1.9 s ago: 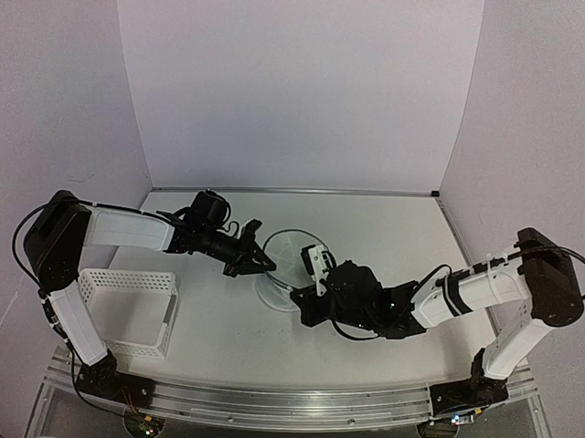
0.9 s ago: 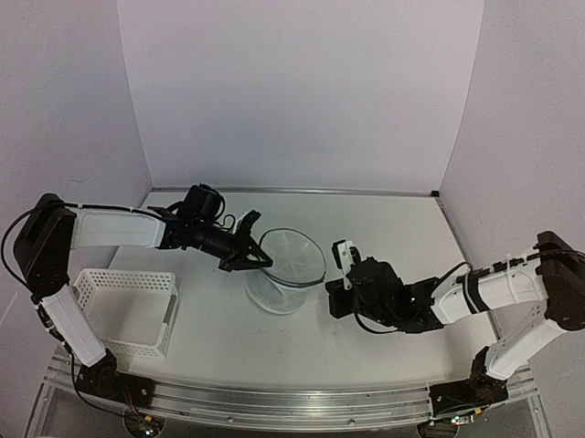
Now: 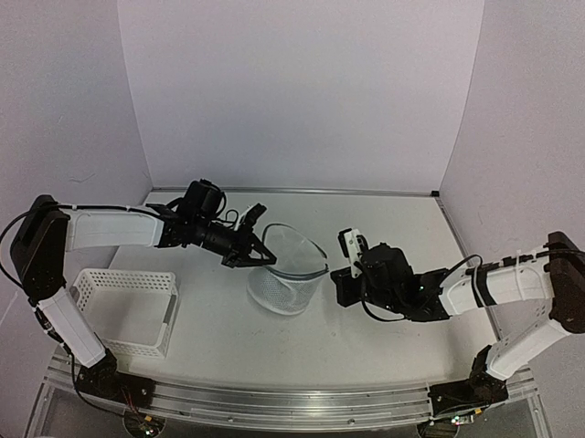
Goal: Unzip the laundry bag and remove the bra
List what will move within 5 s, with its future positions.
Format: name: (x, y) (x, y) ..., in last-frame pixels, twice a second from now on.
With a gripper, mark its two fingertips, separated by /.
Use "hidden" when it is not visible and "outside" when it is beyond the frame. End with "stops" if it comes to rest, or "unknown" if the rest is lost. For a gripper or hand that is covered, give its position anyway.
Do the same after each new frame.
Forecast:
white mesh laundry bag: (288, 269) (287, 271) (292, 269) (304, 261) (319, 259) (319, 265) (315, 271) stops
robot's left gripper: (275, 262)/(275, 262) (273, 267)/(274, 266) (277, 269)/(278, 268) (294, 250)/(294, 250) (310, 252)/(310, 251) (298, 270)/(301, 265) (282, 276)/(288, 264) (261, 252)/(272, 243) (277, 229)/(289, 224) (288, 240)/(297, 235) (293, 244)/(302, 238)
robot's right gripper: (334, 274)/(335, 274) (336, 275)/(341, 273) (344, 261)/(361, 256) (358, 252)/(380, 248) (364, 251)/(387, 247) (360, 259)/(384, 254) (344, 260)/(369, 253) (320, 250)/(344, 242) (322, 250)/(346, 243) (329, 255)/(353, 247) (332, 256)/(357, 249)

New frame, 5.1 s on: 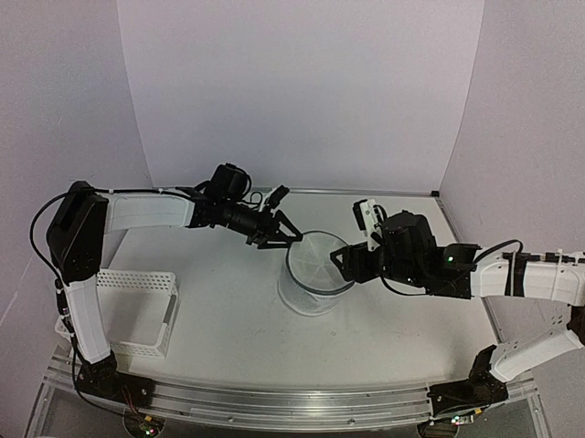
robot's left gripper: (293, 244)/(302, 239) (294, 239)/(302, 233) (301, 242)/(309, 235) (310, 237)/(317, 230) (325, 236)/(331, 230) (337, 239)/(341, 233) (307, 228)/(316, 222) (284, 230)/(296, 225) (289, 236)/(301, 231) (300, 240)/(311, 236) (310, 243)/(320, 239)
robot's right gripper: (332, 256)/(357, 249) (331, 256)/(355, 250) (328, 259)/(352, 253) (320, 257)/(344, 255) (326, 246)/(348, 256) (341, 240)/(357, 256) (348, 245)/(367, 257) (347, 253)/(371, 261) (336, 260)/(362, 266) (330, 263)/(356, 270) (325, 263)/(350, 270)

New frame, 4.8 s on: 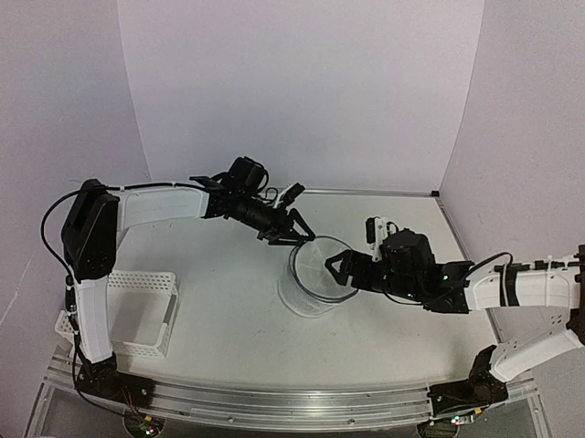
white mesh laundry bag: (318, 276) (318, 280) (318, 280) (310, 281) (297, 282) (294, 277) (299, 272) (303, 273) (302, 277) stops
black bra: hidden (314, 276) (315, 276) (308, 277) (295, 278) (272, 273) (275, 269) stops
robot's left gripper: (304, 243)/(314, 239) (320, 250)/(329, 245) (334, 253)/(341, 248) (342, 253)/(347, 247) (344, 253)/(349, 247) (319, 233)/(325, 225) (291, 229)/(303, 224) (258, 221)/(275, 219) (206, 233)/(228, 231) (158, 261)/(182, 247) (128, 274)/(147, 249)
robot's right gripper: (327, 263)/(353, 269) (320, 260)/(344, 268) (323, 260)/(345, 269) (326, 260)/(342, 267) (336, 261)/(337, 262) (349, 258)/(350, 258) (348, 258)/(349, 258) (360, 250)/(362, 252) (360, 255)/(369, 262) (381, 233)/(403, 240) (387, 228)/(409, 234)

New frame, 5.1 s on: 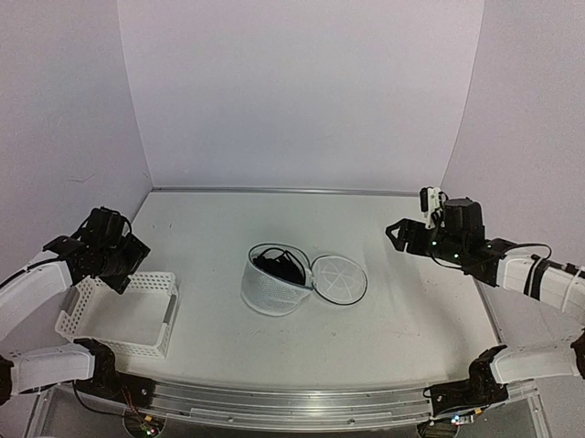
white mesh laundry bag: (302, 279) (302, 279) (302, 279) (302, 279) (302, 279) (307, 280) (320, 281) (338, 284) (341, 286) (341, 283) (347, 283)
white perforated plastic basket: (121, 313) (121, 312) (123, 308) (147, 283) (185, 268) (206, 268) (225, 270) (243, 271) stops
black bra: (279, 269) (279, 269) (279, 269) (279, 269) (279, 269) (286, 270) (302, 272) (323, 276) (326, 276) (329, 269) (337, 265)
robot's left gripper: (127, 278)/(144, 252) (135, 285)/(147, 268) (148, 276)/(152, 270) (180, 265)/(184, 261) (223, 265)/(227, 263) (244, 277)/(247, 276) (258, 280)/(260, 280) (279, 283)/(283, 282) (278, 283)/(289, 280) (277, 276)/(292, 272) (270, 253)/(290, 247)
robot's right gripper: (388, 230)/(410, 235) (392, 233)/(414, 238) (394, 237)/(416, 241) (390, 239)/(414, 241) (367, 248)/(387, 252) (324, 245)/(342, 247) (295, 256)/(312, 258) (297, 276)/(315, 276) (308, 281)/(309, 281) (318, 265)/(319, 265) (331, 258)/(332, 258)

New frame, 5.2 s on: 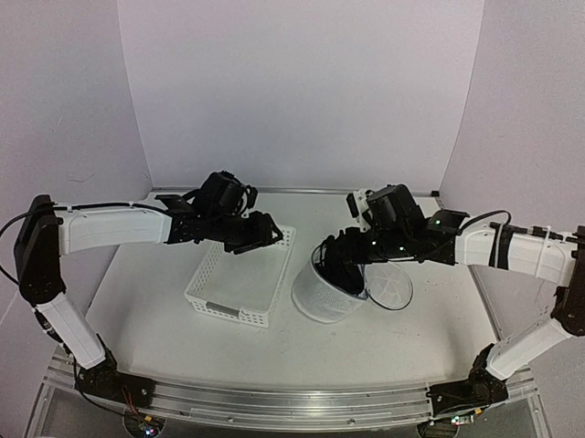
black bra: (340, 264) (353, 236) (364, 207) (360, 174) (352, 141) (336, 120) (281, 160) (255, 209) (250, 251) (247, 266) (248, 264)
robot's left gripper: (262, 243)/(281, 237) (244, 223)/(264, 215) (227, 216)/(249, 209) (215, 218)/(239, 212) (209, 219)/(232, 213) (194, 213)/(218, 208) (155, 194)/(181, 187) (146, 200)/(172, 194) (146, 201)/(173, 195) (150, 204)/(178, 199) (158, 209)/(186, 206)
robot's right gripper: (336, 250)/(337, 250) (352, 236)/(353, 236) (363, 189)/(364, 189) (377, 134)/(378, 135) (382, 91)/(383, 91) (336, 93)/(338, 94) (277, 133)/(279, 133) (245, 192)/(247, 192) (238, 242)/(239, 241) (236, 269)/(246, 261) (234, 237)/(251, 226)

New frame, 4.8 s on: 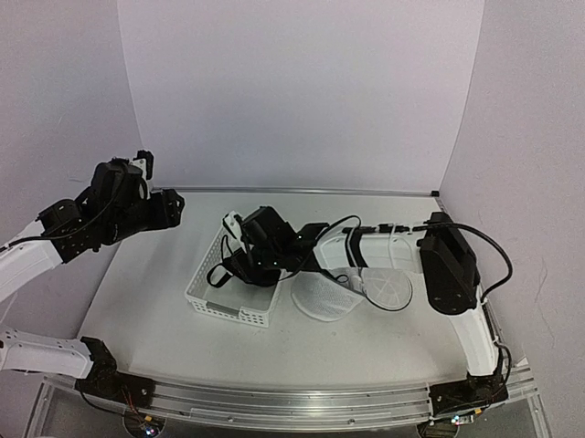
white mesh laundry bag: (349, 282) (349, 282) (349, 282) (349, 283) (348, 285) (348, 286) (348, 287) (345, 290) (341, 296) (340, 300) (345, 304)
dark navy bra: (328, 281) (328, 281) (328, 281) (328, 282) (327, 282) (326, 283) (326, 284) (325, 288) (322, 294) (321, 298) (323, 300)
robot's left gripper: (154, 206)/(182, 203) (166, 211)/(194, 209) (198, 217)/(225, 218) (242, 230)/(267, 234) (282, 244)/(304, 246) (301, 254)/(321, 254) (312, 262)/(318, 263) (307, 281)/(308, 281) (303, 299)/(303, 299) (305, 288)/(306, 288) (307, 292)/(308, 292)
robot's right gripper: (234, 265)/(249, 254) (258, 200)/(280, 190) (339, 222)/(357, 217) (325, 266)/(340, 264) (313, 276)/(329, 276) (317, 281)/(333, 281) (320, 281)/(336, 281) (315, 286)/(335, 286) (314, 291)/(336, 291) (315, 314)/(340, 307) (318, 310)/(343, 302)

